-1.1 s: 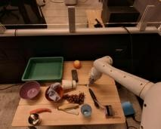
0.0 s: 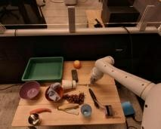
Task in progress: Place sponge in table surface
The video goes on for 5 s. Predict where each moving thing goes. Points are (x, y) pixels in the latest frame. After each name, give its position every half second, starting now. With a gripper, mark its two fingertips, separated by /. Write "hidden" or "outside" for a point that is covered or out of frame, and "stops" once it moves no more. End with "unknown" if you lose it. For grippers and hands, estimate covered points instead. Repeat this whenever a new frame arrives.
robot's right gripper: (93, 81)/(88, 80) (93, 81)/(89, 80) (94, 81)/(87, 79) (92, 79)/(88, 78) (95, 80)/(86, 78) (98, 80)/(84, 77) stops

